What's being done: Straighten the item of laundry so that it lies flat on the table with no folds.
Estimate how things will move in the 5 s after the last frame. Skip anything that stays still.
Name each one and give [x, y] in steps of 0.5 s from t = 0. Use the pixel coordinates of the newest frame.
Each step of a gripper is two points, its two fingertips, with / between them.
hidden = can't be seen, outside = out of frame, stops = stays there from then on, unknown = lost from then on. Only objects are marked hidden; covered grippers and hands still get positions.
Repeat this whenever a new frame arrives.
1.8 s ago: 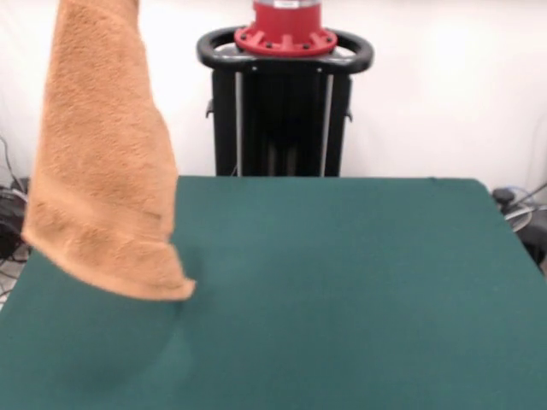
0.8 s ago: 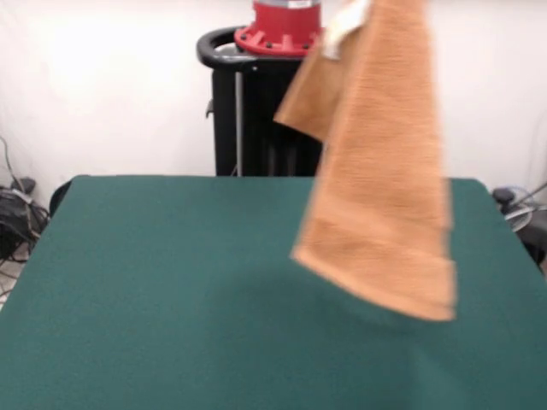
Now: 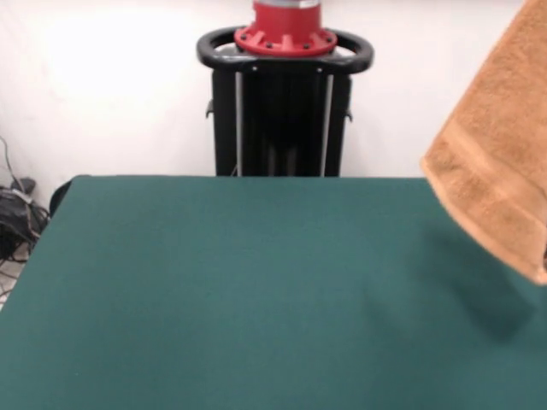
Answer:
orange towel: [515, 132] [545, 143] [545, 188] [534, 226] [491, 244] [432, 269] [363, 265] [288, 263] [262, 276] [255, 291] [239, 302]
gripper: outside outside outside outside [445, 165]/[445, 165] [338, 167]/[338, 167] [256, 164]/[255, 164] [181, 167]/[181, 167] [129, 207]/[129, 207] [120, 276]/[120, 276] [105, 313]/[105, 313]

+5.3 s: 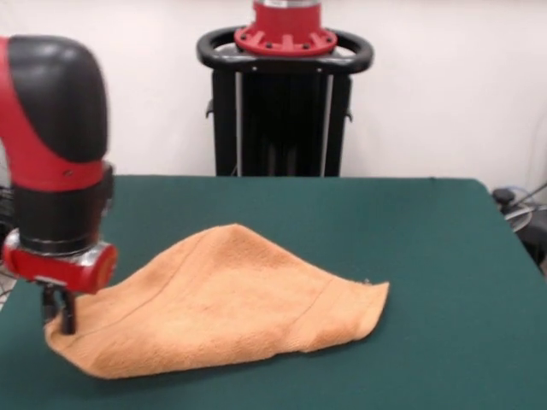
orange towel: [215, 309] [189, 317] [174, 322] [174, 322] [174, 322] [174, 322] [174, 322] [175, 330] [192, 360] [216, 369] [216, 369]
gripper: [69, 330]/[69, 330] [5, 356]/outside [2, 330]/outside [24, 266]/outside [81, 251]/[42, 251] [136, 302]/[100, 303] [187, 305]/[156, 306] [208, 317]/[178, 318] [218, 350]/[187, 346] [250, 363]/[218, 355] [277, 260]/[249, 253]

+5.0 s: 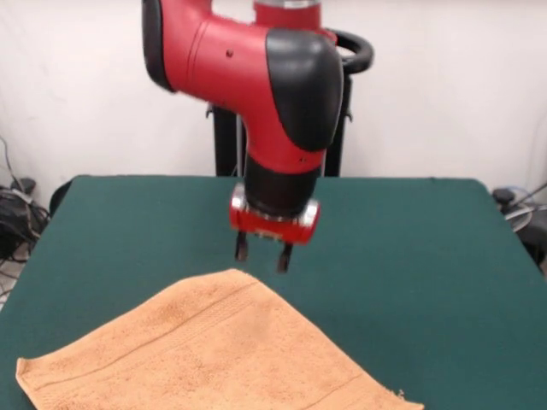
orange towel: [216, 369] [216, 369] [216, 369] [216, 369] [216, 369] [216, 369] [216, 370] [215, 370] [218, 363] [231, 329] [242, 290]
gripper: [277, 262]/[249, 256] [235, 248]/[205, 239] [157, 300]/[126, 288] [183, 304]/[152, 294] [209, 293]/[178, 284] [224, 282]/[196, 274] [254, 290]/[227, 284] [245, 294]/[245, 294] [245, 292]/[245, 292] [251, 237]/[251, 237] [257, 167]/[257, 167]

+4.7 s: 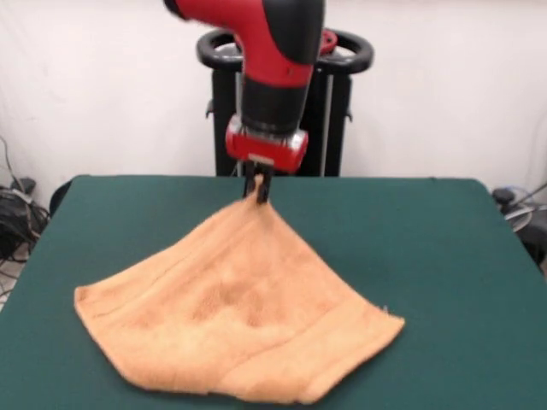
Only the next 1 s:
orange towel: [238, 309] [245, 276] [251, 262]
gripper: [258, 195]/[258, 195] [256, 163]/[256, 163] [267, 168]/[267, 168]

